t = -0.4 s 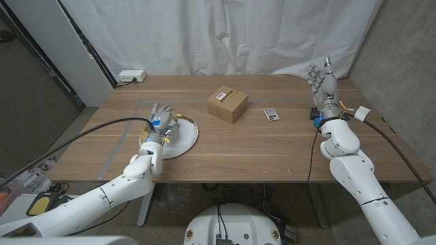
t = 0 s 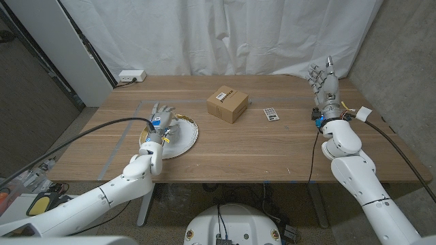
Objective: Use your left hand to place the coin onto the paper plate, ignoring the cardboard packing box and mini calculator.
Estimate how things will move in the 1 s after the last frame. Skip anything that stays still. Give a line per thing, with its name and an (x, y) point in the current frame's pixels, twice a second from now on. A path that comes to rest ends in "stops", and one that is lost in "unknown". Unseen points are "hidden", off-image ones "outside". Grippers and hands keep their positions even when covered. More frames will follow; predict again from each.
robot's left hand: (178, 123) (179, 122) (178, 114)

